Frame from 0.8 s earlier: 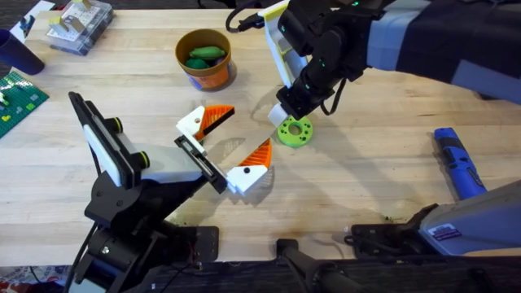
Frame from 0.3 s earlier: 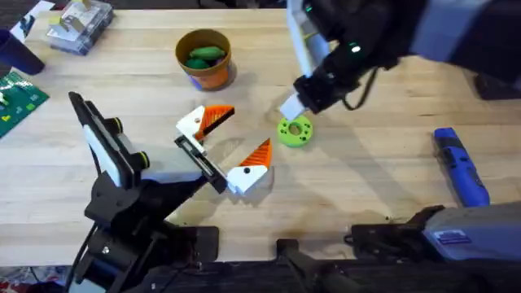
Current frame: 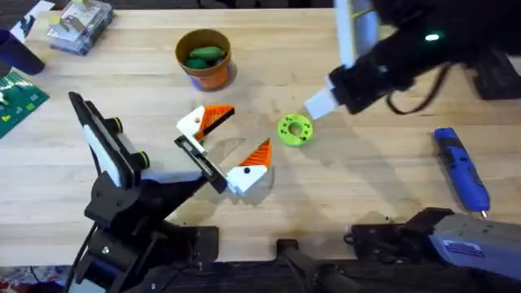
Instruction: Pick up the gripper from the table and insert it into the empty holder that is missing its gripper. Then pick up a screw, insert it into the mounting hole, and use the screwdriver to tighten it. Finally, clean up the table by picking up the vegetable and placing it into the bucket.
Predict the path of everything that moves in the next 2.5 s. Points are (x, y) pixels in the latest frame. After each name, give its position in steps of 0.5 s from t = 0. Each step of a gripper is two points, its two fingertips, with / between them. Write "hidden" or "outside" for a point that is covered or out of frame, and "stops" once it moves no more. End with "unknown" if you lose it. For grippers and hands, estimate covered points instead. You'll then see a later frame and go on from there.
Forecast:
right gripper: (311, 114)/(324, 96) (322, 129)/(334, 110) (296, 142)/(308, 121) (291, 148)/(303, 125) (291, 148)/(302, 125) (294, 146)/(301, 126)

